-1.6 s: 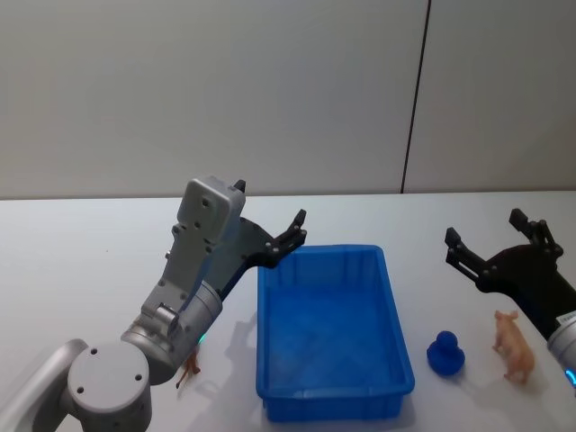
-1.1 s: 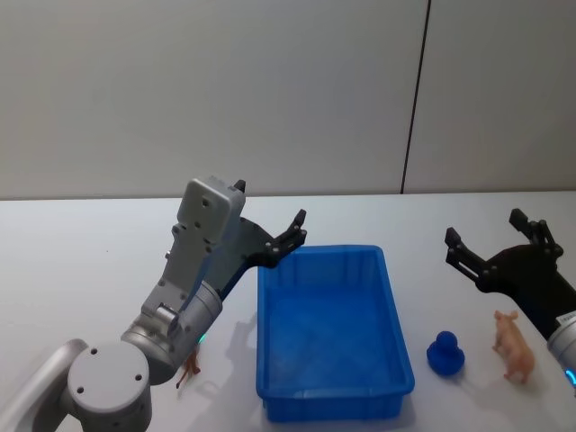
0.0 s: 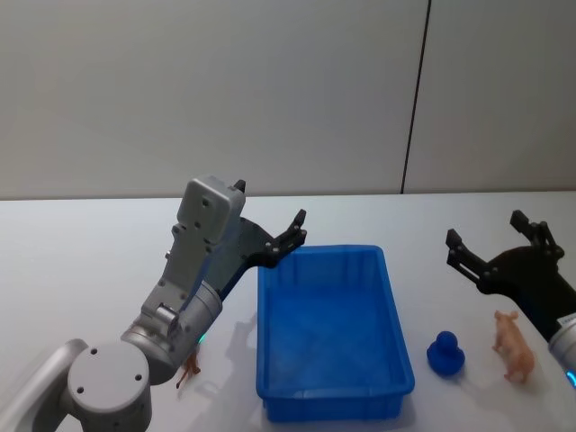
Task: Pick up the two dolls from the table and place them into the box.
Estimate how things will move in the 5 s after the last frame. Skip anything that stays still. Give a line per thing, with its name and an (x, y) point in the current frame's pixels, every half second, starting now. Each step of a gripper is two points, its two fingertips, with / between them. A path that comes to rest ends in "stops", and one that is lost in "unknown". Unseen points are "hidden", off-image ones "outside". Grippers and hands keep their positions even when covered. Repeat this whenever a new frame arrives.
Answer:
pink toy pig: (514, 347) (514, 347) (514, 347) (514, 347) (514, 347) (511, 345) (512, 341) (514, 312) (488, 265) (445, 219) (397, 210)
robot's right gripper: (451, 238)/(511, 219) (493, 272)/(557, 257) (525, 313)/outside (507, 341)/(565, 327) (487, 361)/(541, 348) (488, 364)/(526, 355) (497, 363)/(516, 358) (498, 333)/(519, 328) (483, 274)/(504, 267) (433, 230)/(453, 221) (379, 233)/(397, 223)

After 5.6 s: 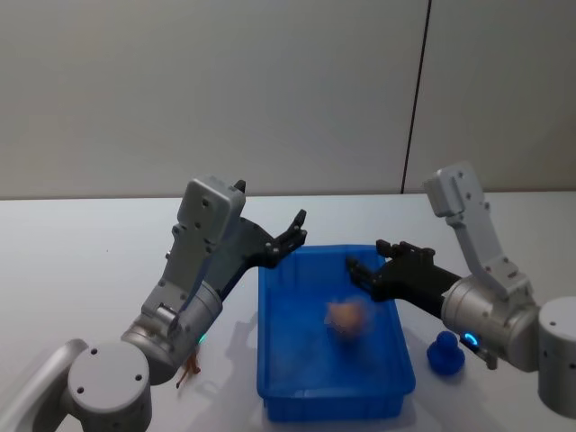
pink toy pig: (347, 320) (323, 337) (299, 354) stops
blue rubber duck: (445, 355) (445, 355) (445, 355) (445, 355) (445, 355) (445, 355) (445, 355) (445, 355) (444, 354) (443, 349) (452, 329)
robot's right gripper: (352, 263)/(377, 250) (338, 275)/(384, 251) (387, 247)/(438, 226) (444, 277)/(497, 262) (464, 332)/(518, 317) (471, 367)/(525, 350) (449, 368)/(500, 349) (430, 367)/(479, 348) (418, 361)/(460, 343) (422, 355)/(446, 345) (435, 334)/(455, 326)

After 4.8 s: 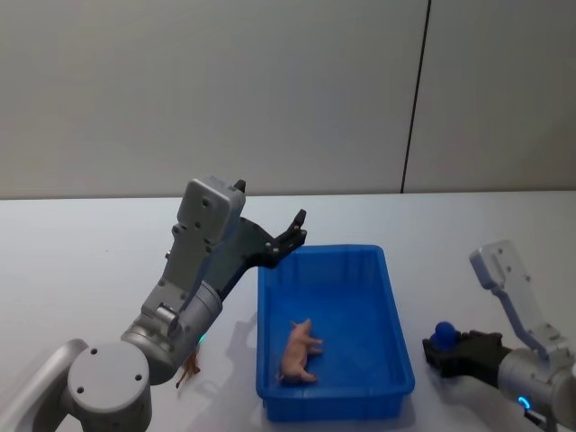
blue rubber duck: (445, 343) (454, 298) (436, 245) (401, 229) (377, 254) (367, 287) (363, 313) stops
robot's left gripper: (242, 182)/(299, 211) (242, 182)/(299, 211) (242, 182)/(299, 211) (242, 182)/(299, 211) (242, 182)/(299, 211) (242, 182)/(299, 211) (242, 182)/(299, 211) (242, 182)/(299, 211) (242, 182)/(299, 211) (239, 174)/(296, 203) (209, 184)/(268, 210)
robot's right gripper: (428, 348)/(449, 340) (442, 306)/(460, 299) (426, 240)/(440, 234) (383, 221)/(392, 216) (366, 255)/(371, 252) (350, 292)/(365, 283) (338, 307)/(372, 287) (363, 282)/(408, 260) (421, 264)/(469, 251) (447, 260)/(497, 251) (454, 259)/(504, 251)

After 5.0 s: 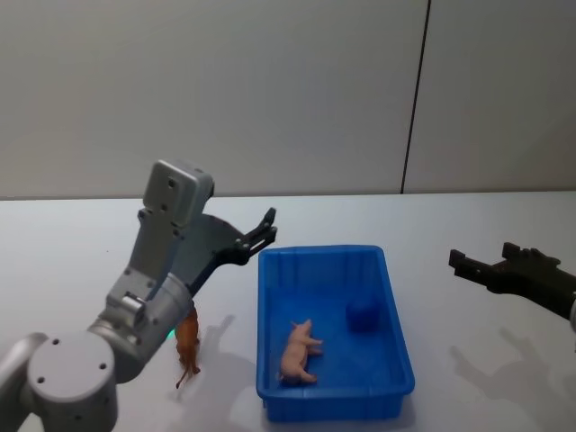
brown toy lion: (186, 333) (186, 333) (186, 333) (186, 333) (186, 333) (186, 333) (186, 333) (186, 332) (186, 329) (186, 315) (196, 276)
robot's left gripper: (209, 184)/(268, 210) (175, 224)/(234, 247) (155, 277)/(212, 295) (152, 303)/(208, 317) (155, 311)/(209, 324) (154, 316)/(207, 327) (160, 316)/(213, 326) (160, 320)/(212, 330) (169, 323)/(202, 329) (175, 318)/(196, 322) (182, 271)/(203, 275)

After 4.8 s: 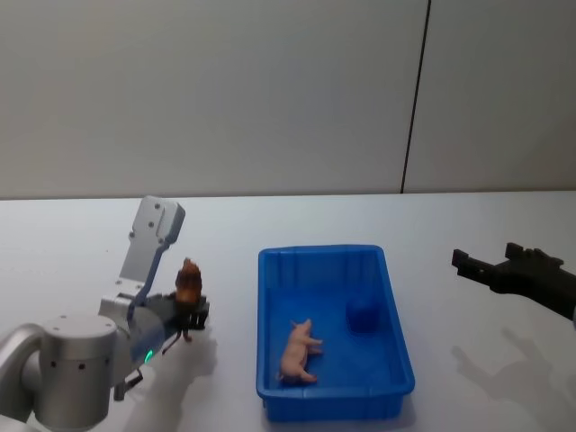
brown toy lion: (188, 297) (208, 244) (253, 246) (298, 249) (347, 321) (356, 353) stops
robot's left gripper: (177, 297)/(198, 301) (200, 239)/(220, 244) (247, 216)/(266, 221) (297, 243)/(315, 249) (308, 256)/(341, 270) (295, 238)/(340, 257) (256, 191)/(306, 209) (192, 129)/(251, 144) (117, 68)/(187, 80) (84, 44)/(159, 54) (74, 37)/(150, 47)

